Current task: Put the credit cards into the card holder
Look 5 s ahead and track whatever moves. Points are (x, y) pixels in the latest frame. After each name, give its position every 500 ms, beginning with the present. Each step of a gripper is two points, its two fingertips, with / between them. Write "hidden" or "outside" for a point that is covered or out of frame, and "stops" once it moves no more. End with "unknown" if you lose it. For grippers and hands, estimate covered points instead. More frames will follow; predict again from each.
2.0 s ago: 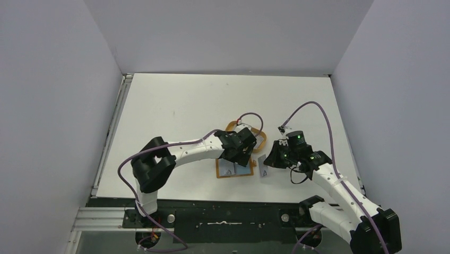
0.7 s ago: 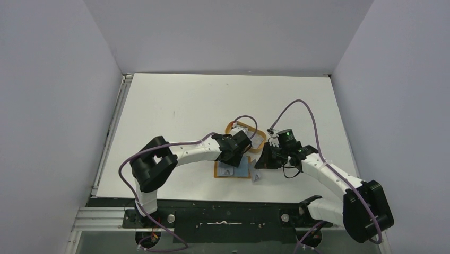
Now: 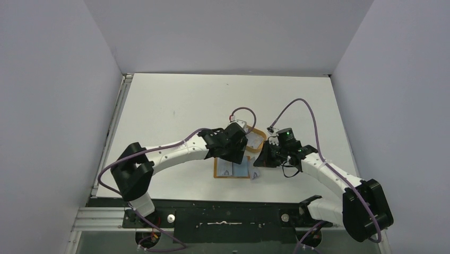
silver credit card: (255, 170) (255, 171) (255, 171) (251, 171) (246, 171) (241, 171) (238, 169) (238, 169) (238, 169) (238, 169) (242, 168)
robot's left gripper: (227, 155)/(240, 160) (236, 163)/(242, 165) (235, 164)/(236, 164) (234, 163)/(237, 164) (228, 158)/(242, 160) (218, 156)/(236, 157) (219, 152)/(237, 151) (223, 156)/(237, 154) (223, 156)/(238, 154) (226, 155)/(235, 154) (227, 156)/(233, 155)
robot's right gripper: (254, 165)/(255, 165) (254, 167)/(255, 167) (254, 167)/(255, 167) (250, 166)/(251, 166) (247, 166)/(247, 166) (242, 167)/(243, 167) (238, 166)/(238, 166) (238, 166)/(239, 166) stops

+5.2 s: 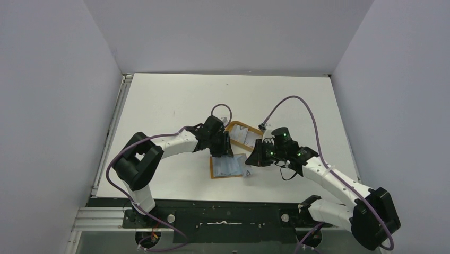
silver credit card: (246, 166) (235, 171) (237, 171) (239, 170) (238, 167) (235, 161) (236, 161) stops
robot's left gripper: (227, 156)/(233, 155) (227, 156)/(232, 155) (225, 156)/(235, 155) (220, 155)/(234, 154) (204, 158)/(220, 156) (199, 166)/(207, 164) (211, 163)/(216, 162) (209, 156)/(219, 154) (206, 160)/(212, 159) (208, 163)/(213, 161) (211, 163)/(216, 162)
robot's right gripper: (246, 163)/(247, 162) (234, 168)/(235, 168) (236, 167)/(237, 167) (239, 167)/(240, 167) (237, 163)/(238, 163) (235, 155)/(236, 155) (239, 163)/(240, 163) stops

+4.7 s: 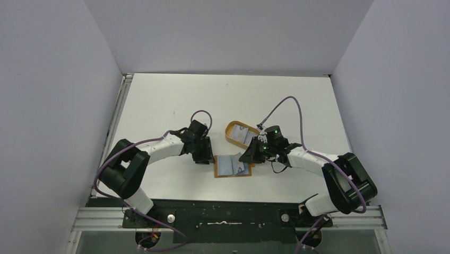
silver credit card: (238, 163) (238, 163) (237, 163) (236, 163) (232, 166) (231, 167) stops
robot's right gripper: (240, 159)/(241, 160) (239, 160)/(240, 161) (238, 161)/(239, 161) (238, 160)/(239, 160) (235, 162)/(236, 162) (233, 163)/(233, 163) (233, 165)/(235, 166) (230, 166)/(236, 167) (234, 166)/(242, 166) (238, 170)/(239, 170) (237, 174)/(238, 174)

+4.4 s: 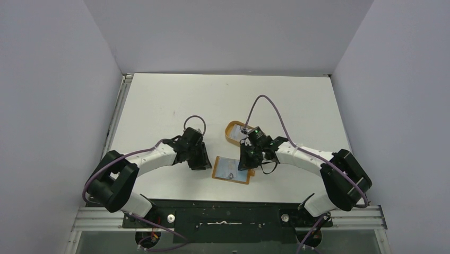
robot's left gripper: (205, 168)/(211, 166) (209, 167)/(213, 165) (212, 167)/(216, 165) (213, 167)/(217, 165) (212, 167)/(217, 165) (200, 165)/(212, 161) (196, 167)/(208, 163) (204, 169)/(213, 166) (217, 167)/(221, 166) (212, 167)/(219, 166) (192, 166)/(204, 163)
robot's right gripper: (238, 169)/(240, 169) (237, 174)/(238, 174) (234, 175)/(235, 175) (231, 173)/(232, 173) (229, 171)/(231, 171) (239, 163)/(256, 161) (250, 170)/(257, 169) (260, 166)/(261, 166) (244, 157)/(245, 157) (223, 155)/(224, 155) (210, 159)/(211, 159)

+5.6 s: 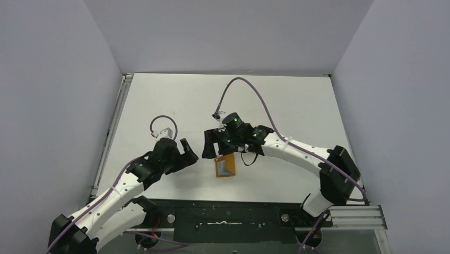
robot's left gripper: (179, 165)/(197, 157) (183, 162)/(201, 154) (193, 162)/(210, 156) (201, 161)/(218, 157) (206, 161)/(219, 158) (216, 160)/(217, 160) (215, 161)/(216, 160) (212, 163)/(213, 163) (199, 166)/(213, 163) (205, 164)/(219, 161) (215, 162)/(217, 161)
robot's right gripper: (203, 156)/(218, 152) (236, 157)/(239, 156) (225, 165)/(229, 164) (223, 166)/(228, 165) (222, 166)/(227, 165) (222, 164)/(228, 162) (230, 164)/(241, 164) (226, 163)/(236, 164) (222, 167)/(234, 165) stops

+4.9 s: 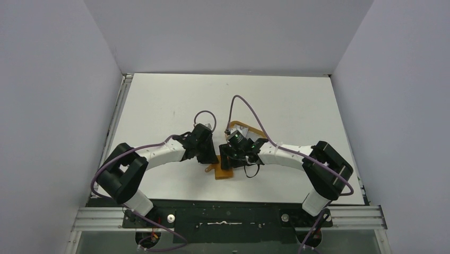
orange card holder: (224, 167) (225, 166) (226, 165) (226, 164) (226, 164) (231, 147) (244, 114) (239, 118) (232, 119) stops
robot's left gripper: (215, 162)/(217, 161) (216, 161)/(217, 161) (217, 161)/(218, 160) (219, 159)/(220, 159) (219, 159)/(219, 159) (190, 153)/(205, 148) (174, 119)/(193, 114) (194, 104)/(207, 104) (208, 116)/(220, 114) (216, 123)/(226, 119) (226, 118)/(228, 117)
robot's right gripper: (222, 167)/(235, 165) (225, 165)/(237, 166) (223, 165)/(231, 169) (223, 168)/(228, 172) (224, 169)/(225, 170) (228, 154)/(231, 154) (249, 119)/(253, 116) (246, 119)/(248, 116) (239, 119)/(240, 117) stops

